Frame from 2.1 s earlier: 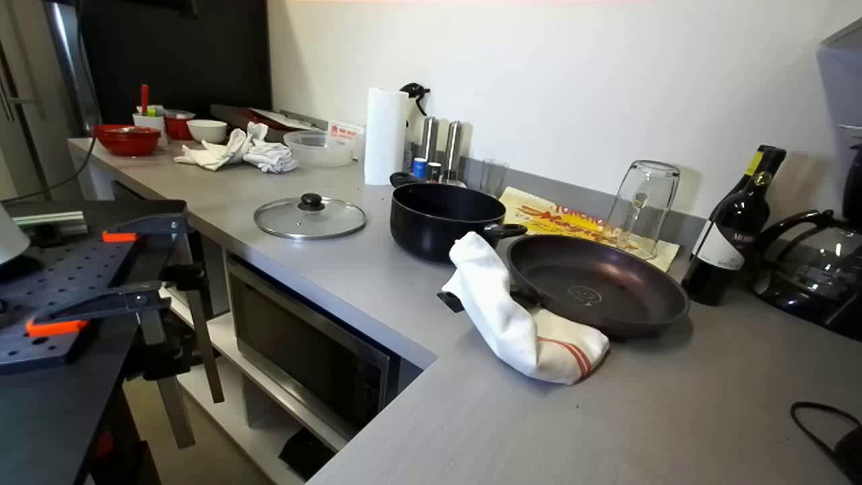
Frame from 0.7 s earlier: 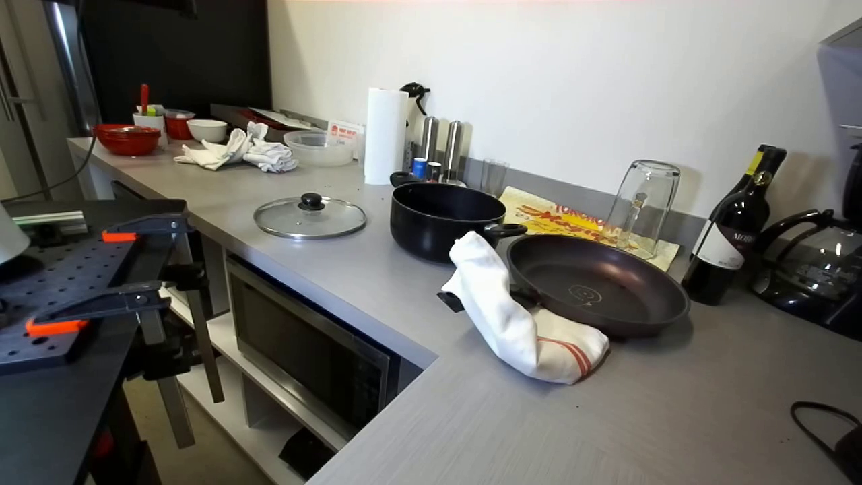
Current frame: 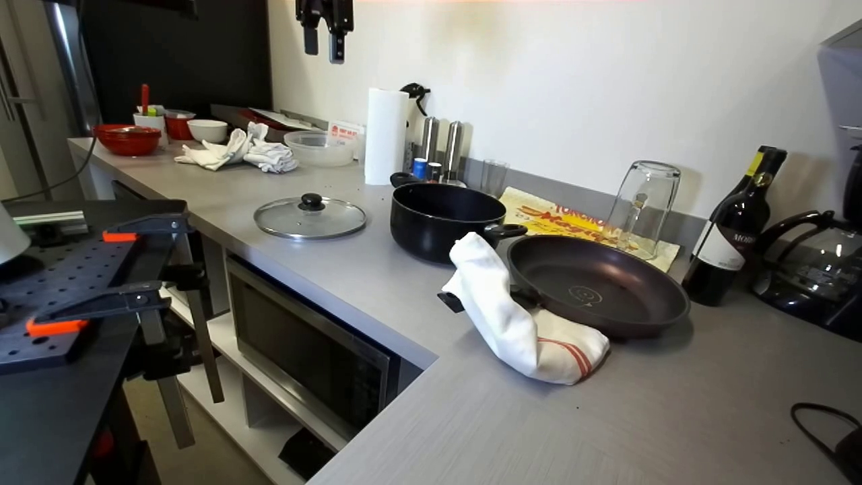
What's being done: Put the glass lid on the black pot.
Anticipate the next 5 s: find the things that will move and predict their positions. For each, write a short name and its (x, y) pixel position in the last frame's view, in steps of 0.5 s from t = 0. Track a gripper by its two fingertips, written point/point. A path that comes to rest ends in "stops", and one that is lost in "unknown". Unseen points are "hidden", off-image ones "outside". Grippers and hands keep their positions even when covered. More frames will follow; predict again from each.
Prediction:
glass lid with black knob: (310, 217) (310, 217) (310, 217) (310, 217) (310, 217) (310, 217) (310, 217) (308, 216) (304, 212) (300, 209) (298, 198)
gripper: (337, 65)/(314, 57) (336, 109)/(313, 101) (334, 138)/(311, 130) (327, 168)/(304, 158) (318, 188)/(296, 177) (315, 199)/(293, 186) (318, 206)/(295, 192) (316, 209)/(300, 199) (315, 207)/(303, 200) (309, 205)/(296, 198) (303, 189)/(290, 183)

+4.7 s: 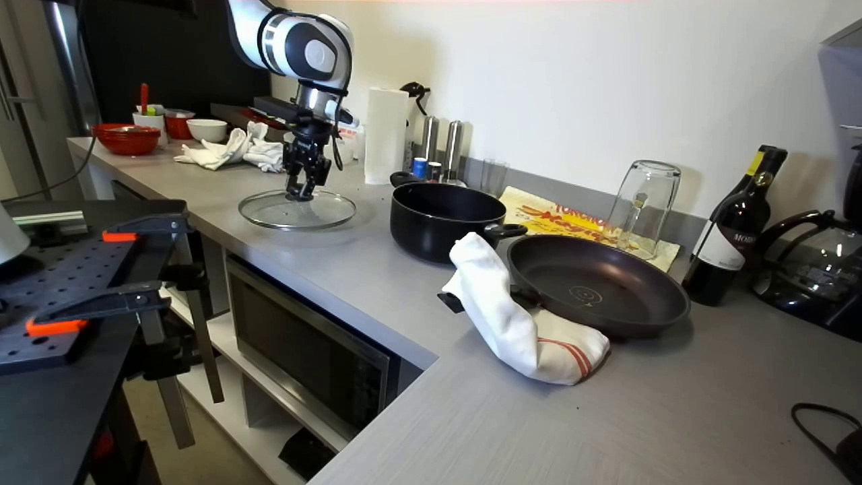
glass lid with black knob: (298, 207) (299, 190) (311, 166) (339, 152) (376, 140) (409, 147) (430, 161) (437, 177) (441, 184) (445, 189) (446, 192)
gripper: (305, 199)/(292, 192) (304, 179)/(292, 173) (316, 154)/(304, 149) (342, 138)/(331, 135) (380, 128)/(369, 125) (414, 133)/(401, 130) (435, 150)/(422, 146) (442, 168)/(429, 162) (448, 176)/(435, 171) (453, 180)/(439, 174) (455, 181)/(441, 176)

